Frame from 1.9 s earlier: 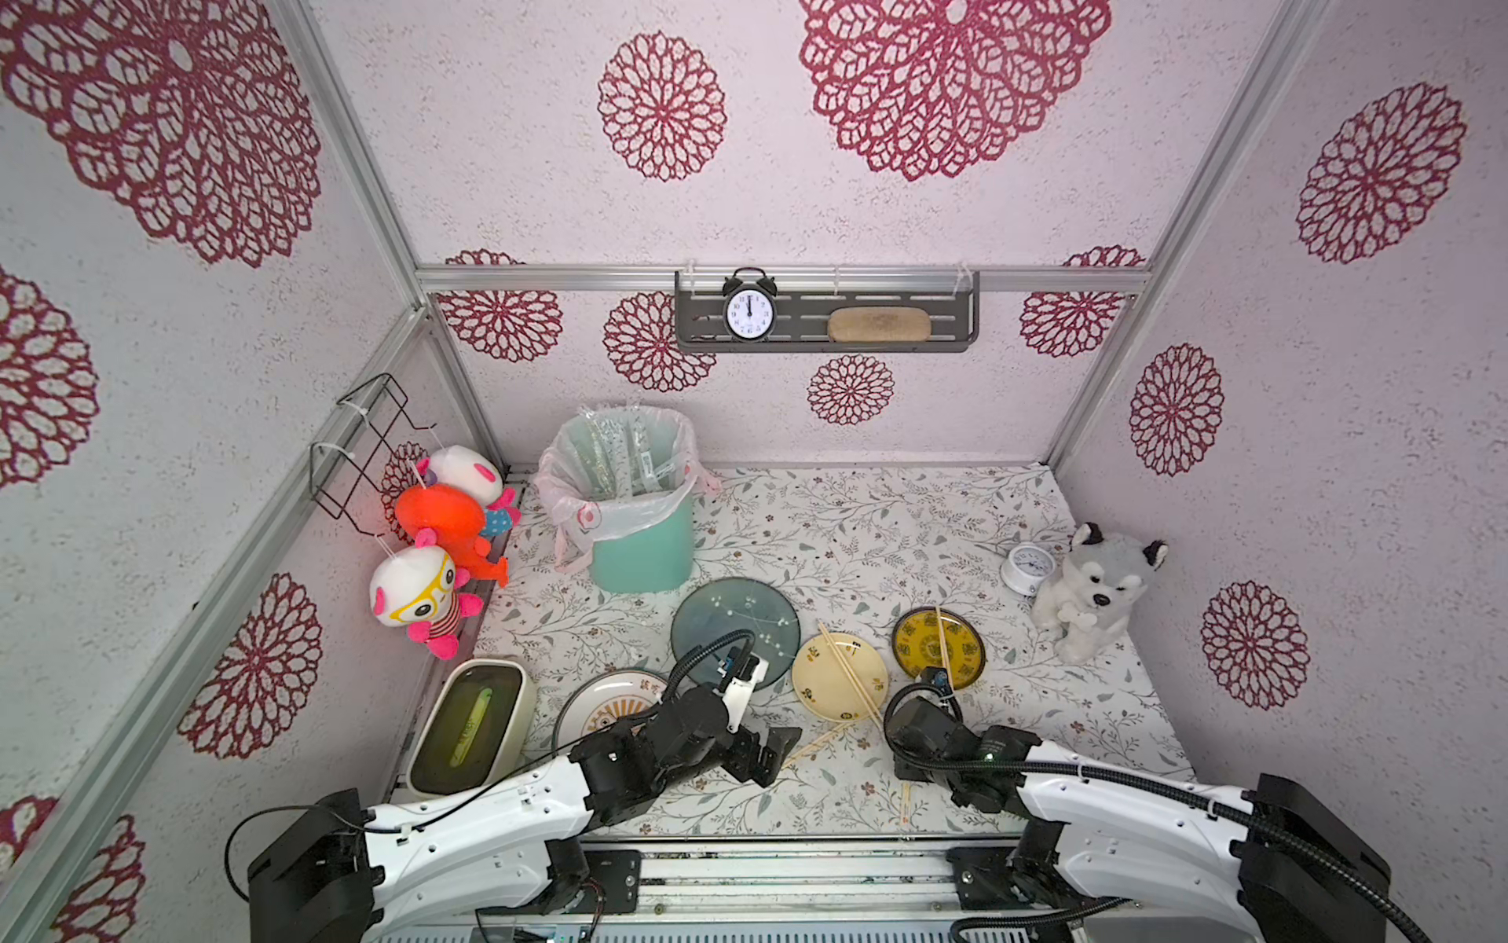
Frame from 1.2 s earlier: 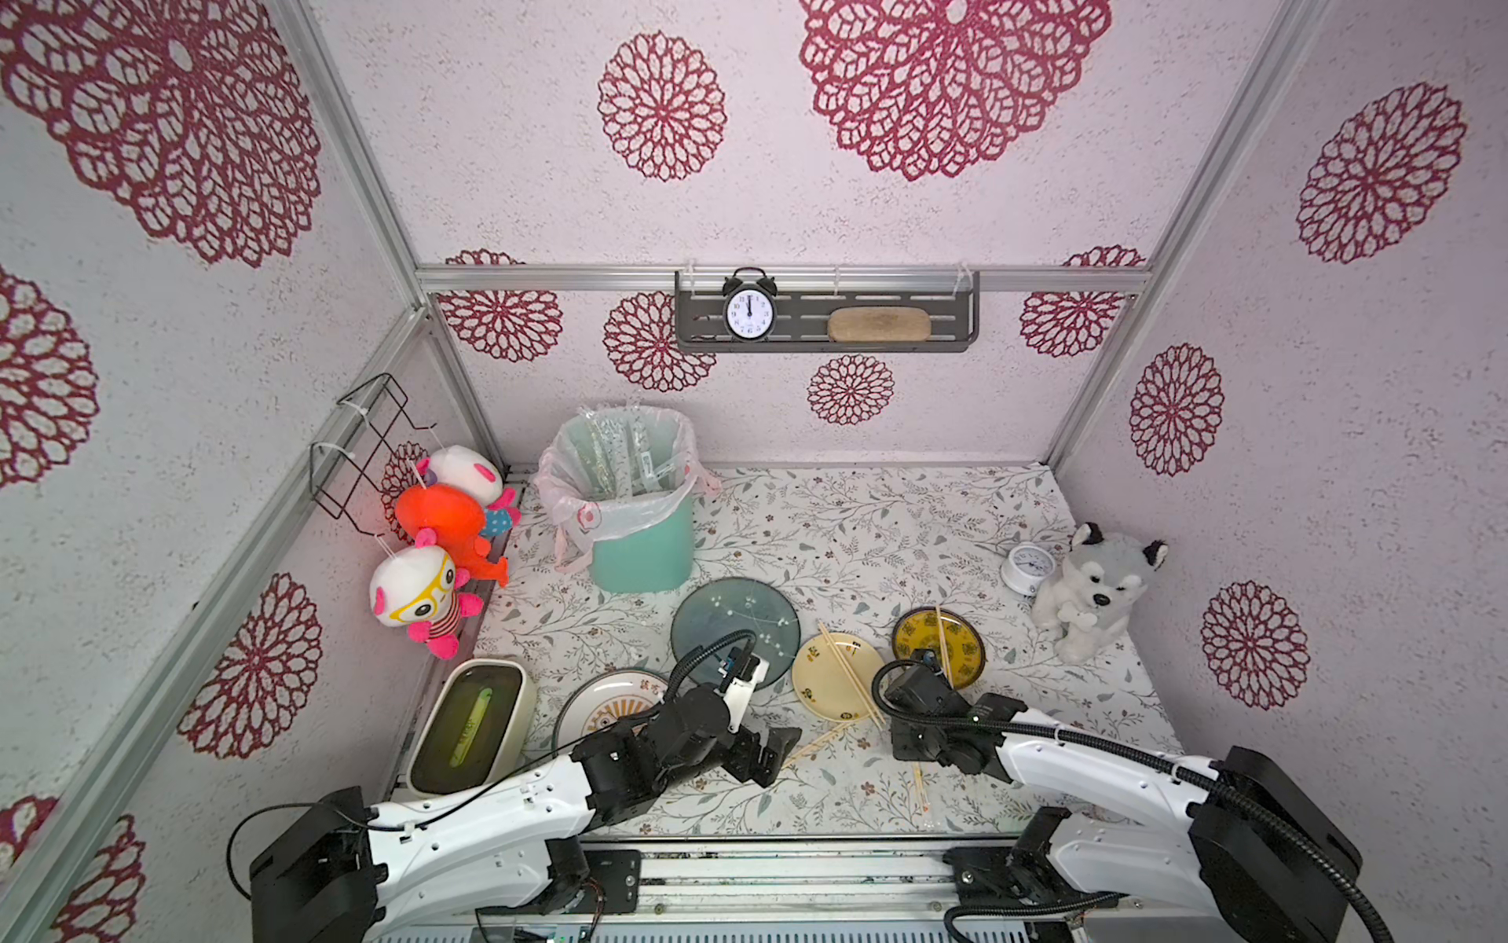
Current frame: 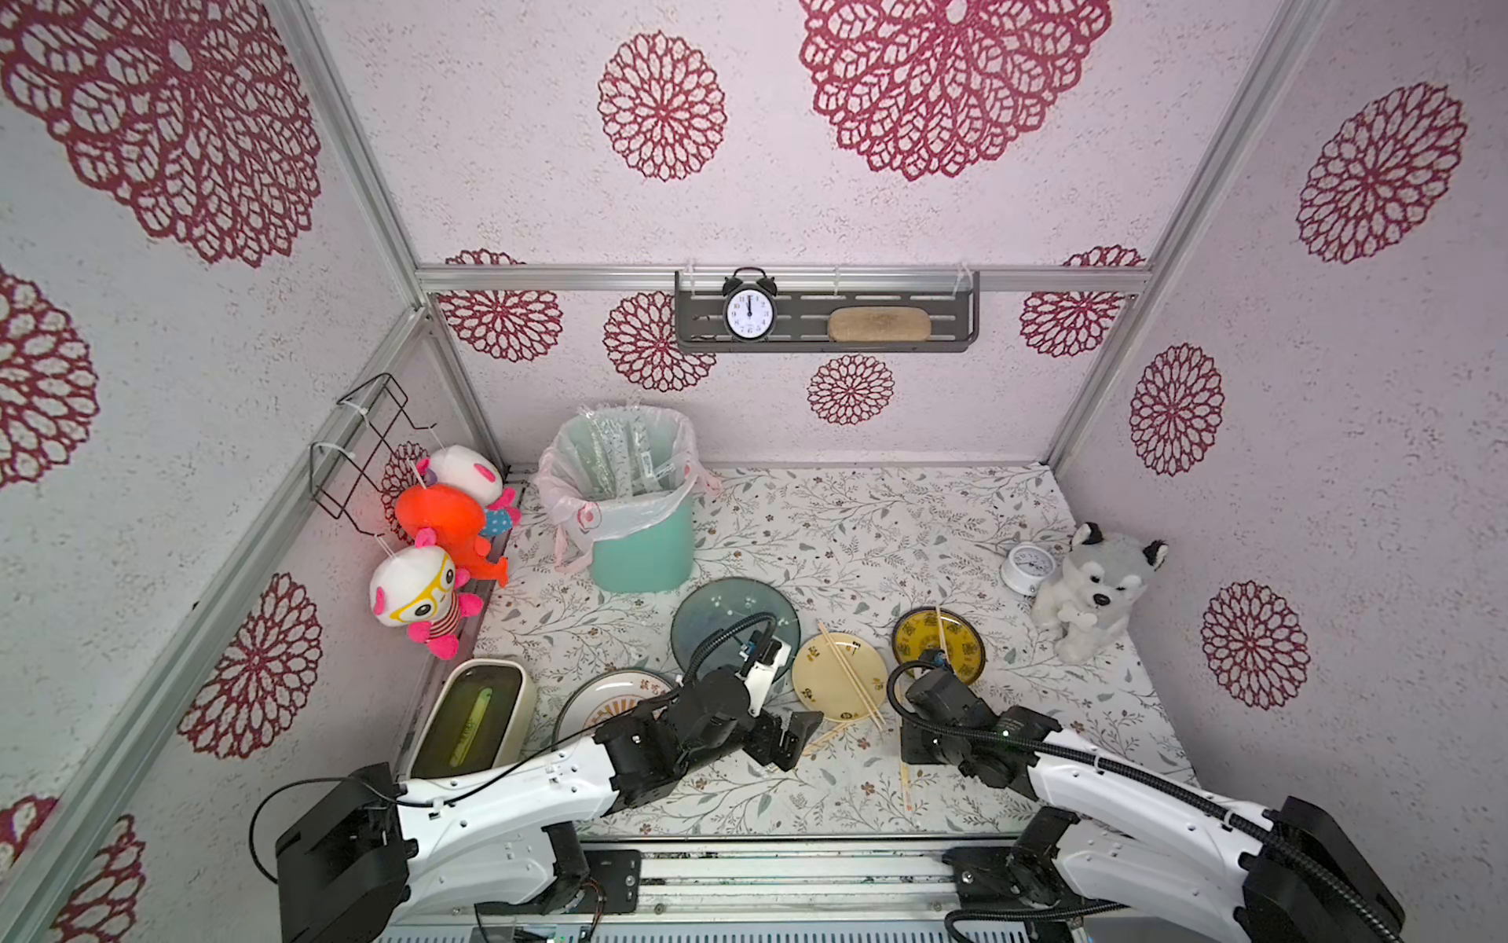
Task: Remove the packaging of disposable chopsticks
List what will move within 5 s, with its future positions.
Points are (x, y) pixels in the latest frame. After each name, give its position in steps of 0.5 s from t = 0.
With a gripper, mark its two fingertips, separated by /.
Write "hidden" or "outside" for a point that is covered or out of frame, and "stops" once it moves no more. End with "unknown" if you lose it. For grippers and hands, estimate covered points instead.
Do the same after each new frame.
robot's left gripper: (768, 681)/(819, 716) (770, 679)/(822, 714) (756, 675)/(808, 711) (747, 677)/(799, 713) (739, 677)/(791, 712) (749, 671)/(801, 705) (754, 668)/(806, 702) (739, 666)/(792, 697) stops
robot's right gripper: (911, 732)/(912, 732) (880, 740)/(936, 740) (900, 753)/(921, 752) (897, 745)/(910, 744) (898, 735)/(902, 735) (908, 739)/(909, 739) (894, 725)/(913, 725) (891, 762)/(924, 758) (894, 764)/(905, 762) (898, 763)/(903, 763) (903, 755)/(906, 755)

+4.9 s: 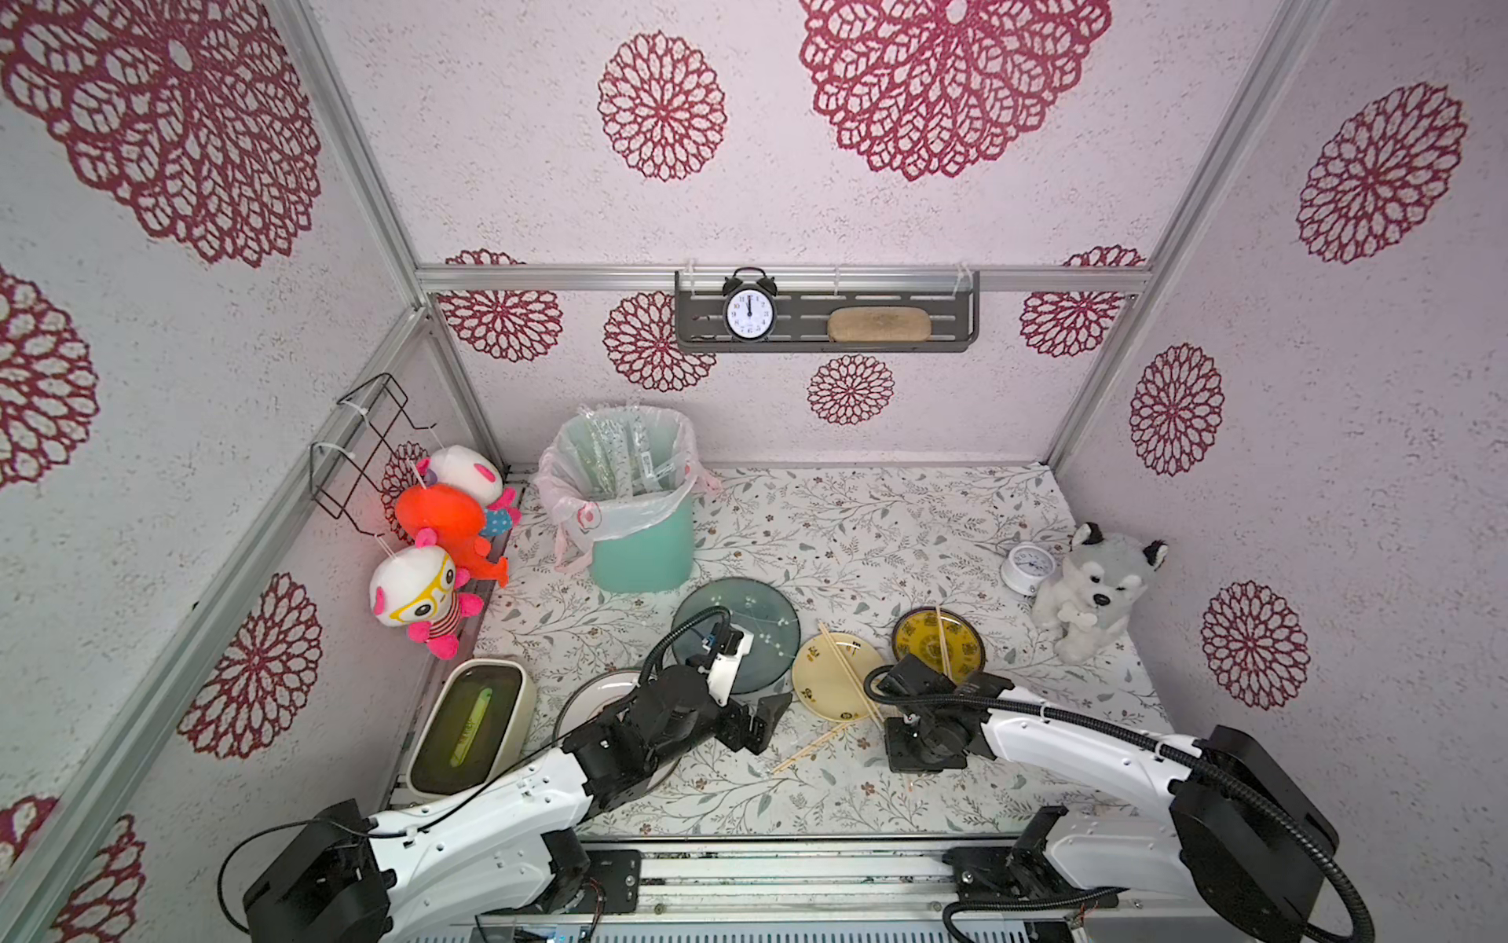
robot's left gripper: (739, 665)/(789, 697) (742, 666)/(791, 698) (743, 665)/(792, 697) (742, 665)/(791, 696) (738, 669)/(788, 701) (736, 663)/(785, 695) (744, 667)/(792, 697) (749, 664)/(797, 695) (749, 663)/(797, 694) (747, 659)/(795, 690) (772, 635)/(821, 666)
robot's right gripper: (901, 759)/(905, 759) (912, 755)/(913, 755) (904, 732)/(917, 731) (897, 725)/(915, 724) (896, 719)/(909, 718) (901, 715)/(905, 714) stops

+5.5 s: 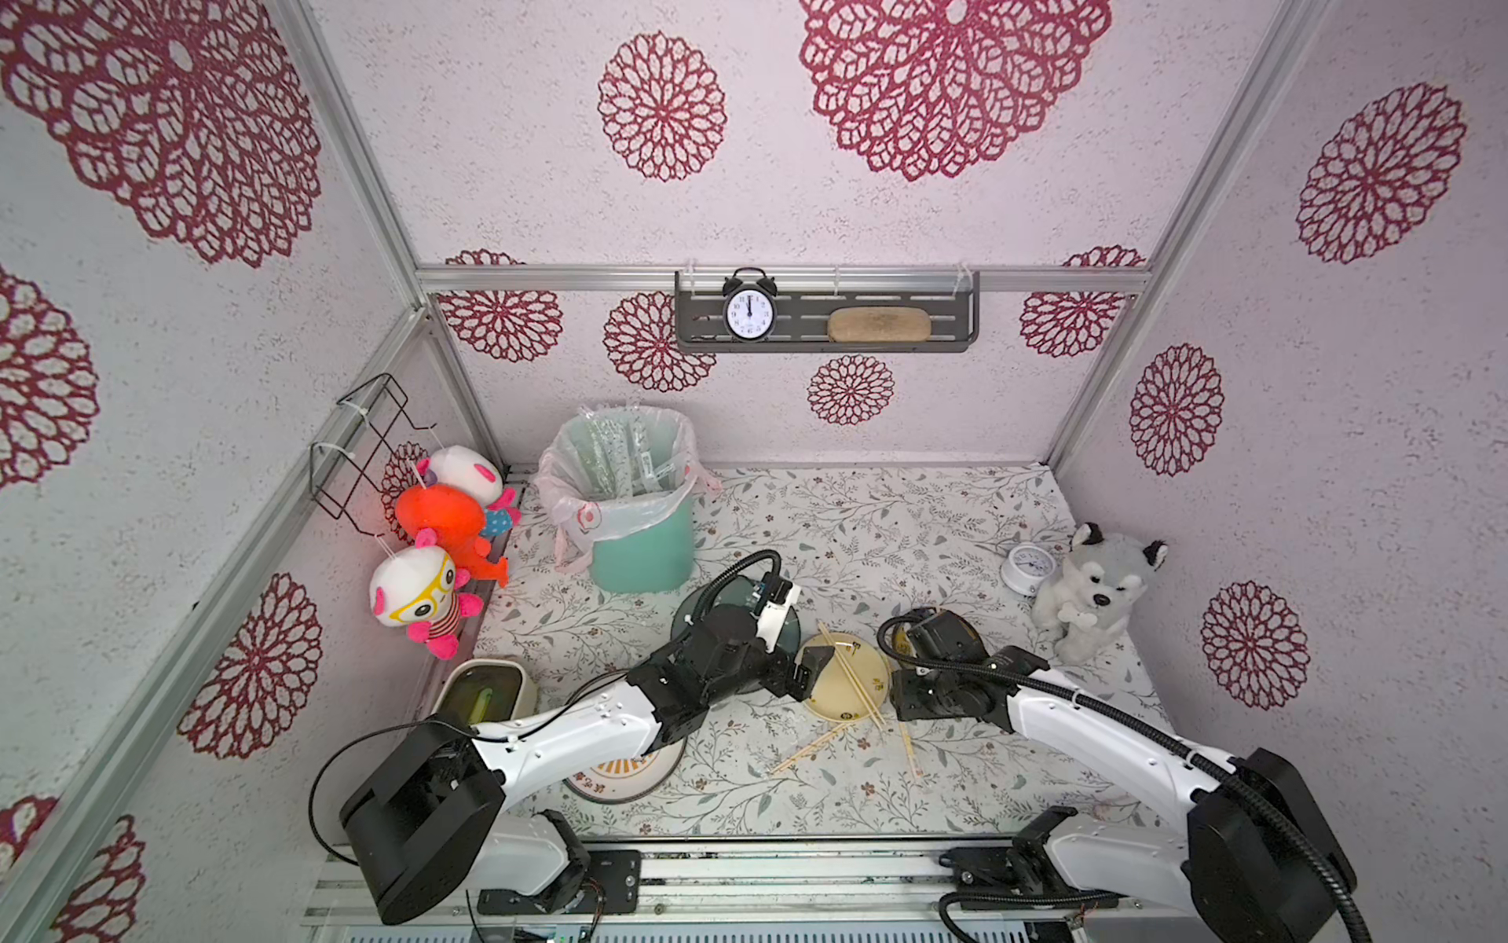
robot's left gripper: (782, 620)/(831, 651) (771, 599)/(821, 630) (768, 593)/(818, 623) (766, 596)/(815, 624) (780, 586)/(829, 613) (803, 585)/(844, 609) (799, 598)/(841, 623) (795, 598)/(838, 624) (793, 596)/(836, 622) (808, 591)/(848, 616) (818, 594)/(851, 614)
robot's right gripper: (892, 698)/(925, 696) (894, 713)/(916, 711) (890, 701)/(902, 700) (894, 698)/(898, 698) (906, 703)/(907, 703) (912, 703)/(913, 703) (902, 748)/(922, 747) (903, 768)/(923, 767) (909, 764)/(912, 764) stops

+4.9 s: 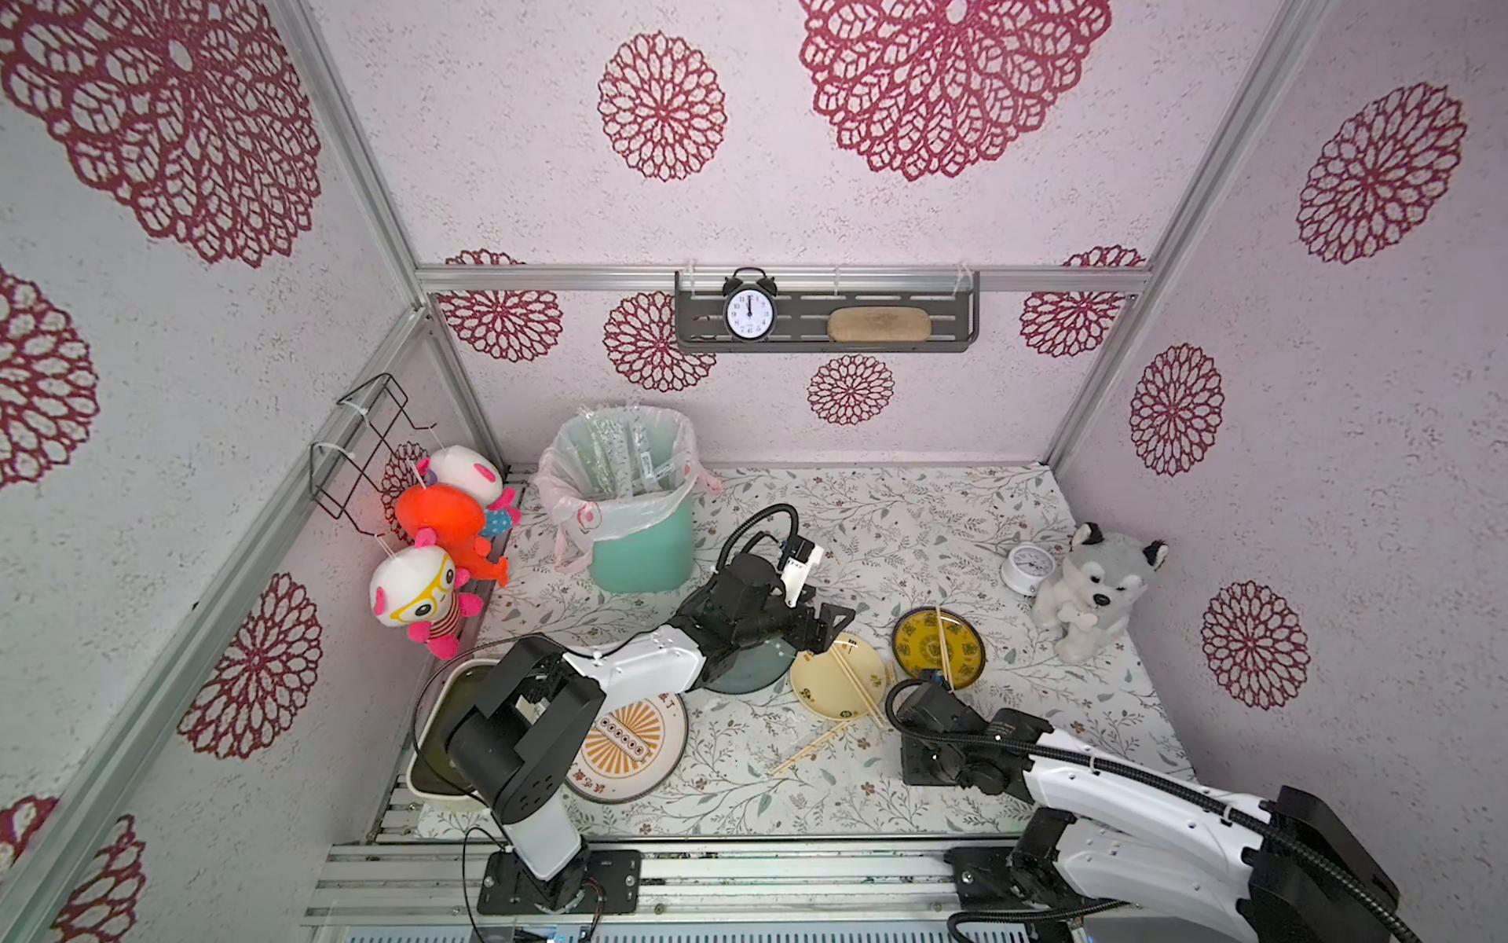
robot's left gripper: (815, 592)/(852, 614) (808, 635)/(841, 656) (788, 648)/(824, 670) (769, 653)/(808, 676) (762, 648)/(801, 669) (788, 615)/(826, 634) (784, 600)/(830, 625) (766, 583)/(813, 611) (764, 567)/(811, 595) stops
robot's right gripper: (915, 760)/(916, 760) (907, 751)/(918, 751) (896, 724)/(921, 722) (891, 708)/(907, 706) (901, 696)/(903, 696) (895, 694)/(920, 692) (900, 641)/(955, 635) (900, 694)/(933, 693) (899, 706)/(909, 706) stops

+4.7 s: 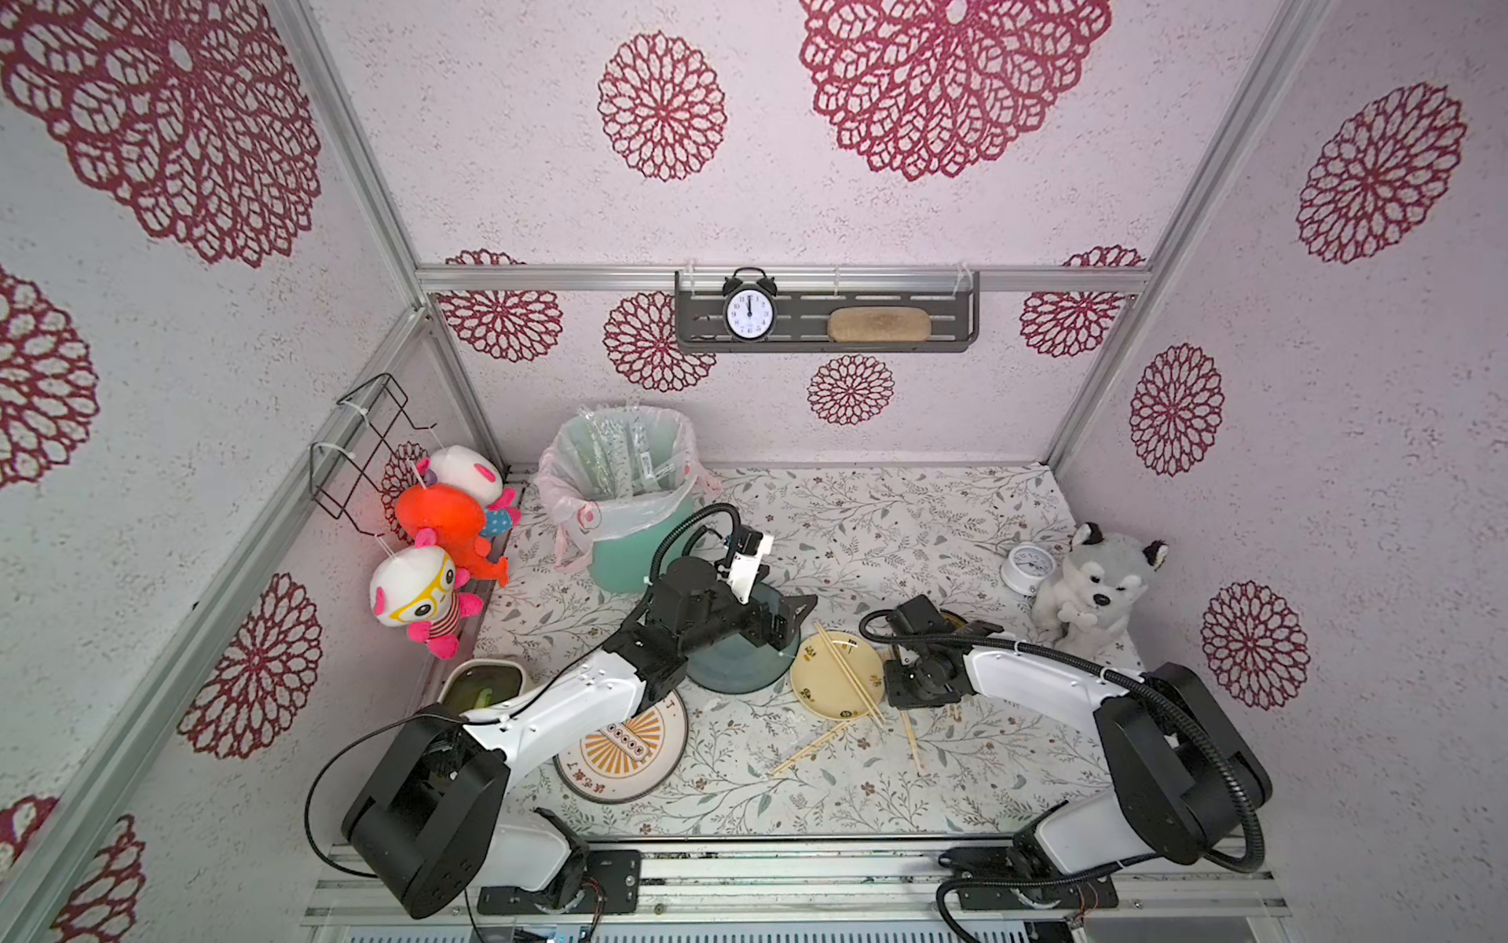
robot's right gripper: (895, 695)/(910, 694) (902, 692)/(903, 692) (904, 688)/(905, 688) (901, 690)/(908, 689) (891, 693)/(904, 691) (893, 682)/(896, 682) (890, 668)/(892, 667) (902, 687)/(903, 686) (888, 703)/(905, 700) (891, 697)/(896, 697) (904, 741)/(906, 741)

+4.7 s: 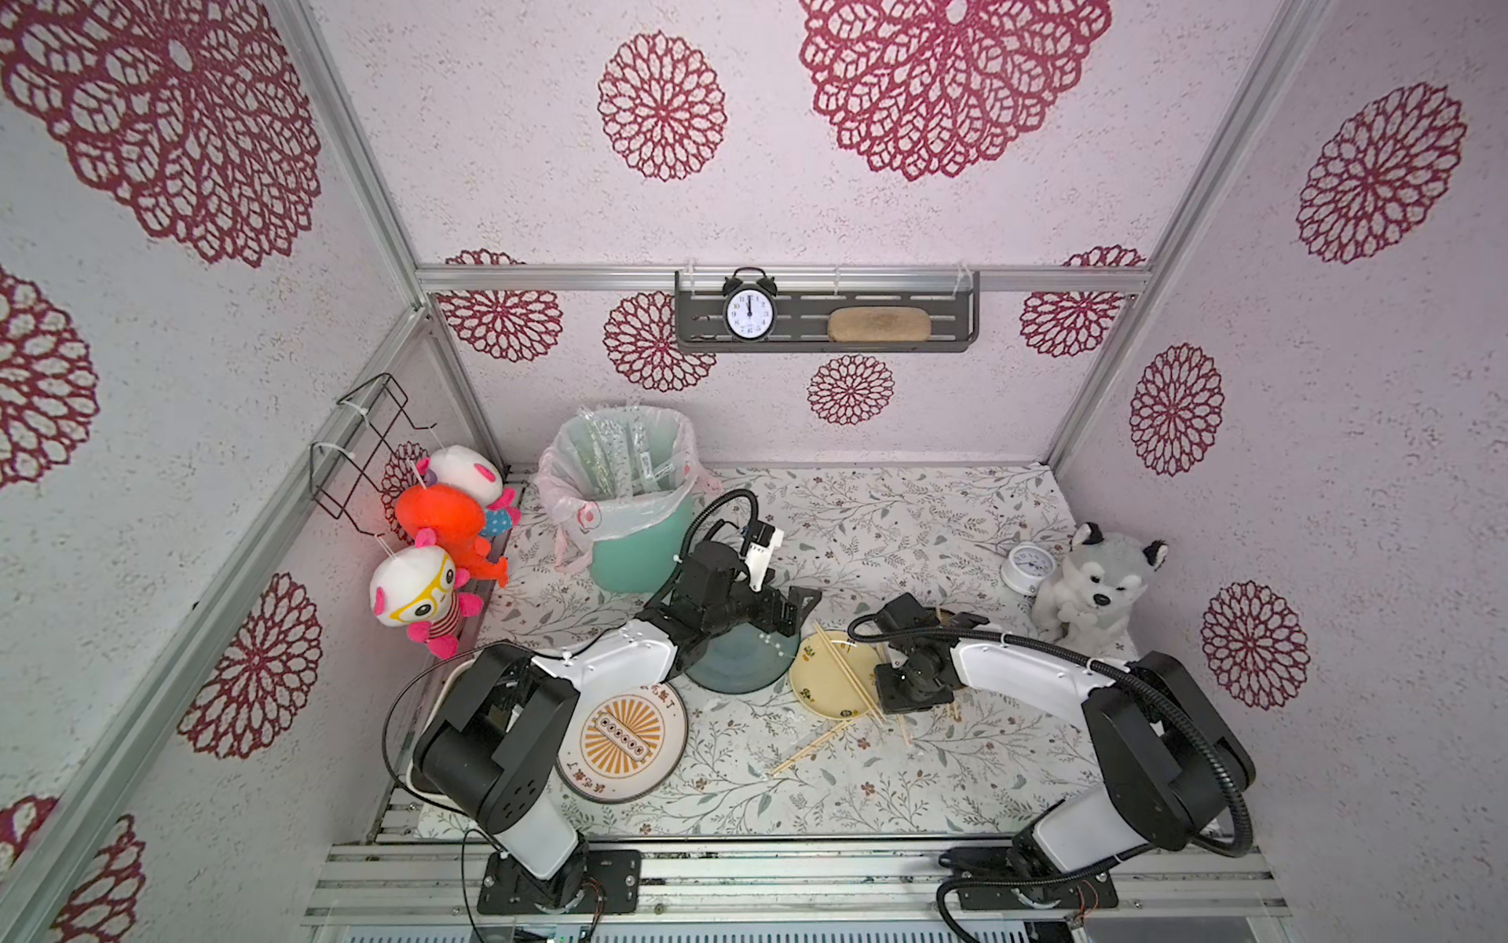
wrapped disposable chopsticks: (902, 705) (906, 722) (909, 739) (912, 757) (961, 754) (961, 754) (961, 754) (943, 758) (917, 752) stops
robot's right gripper: (895, 706)/(898, 706) (912, 755)/(914, 755) (917, 745)/(918, 745) (903, 729)/(919, 729) (905, 725)/(906, 724) (930, 714)/(936, 714) (921, 706)/(936, 706) (906, 708)/(917, 707) (902, 715)/(906, 715) (899, 702)/(902, 702) (902, 694)/(903, 694)

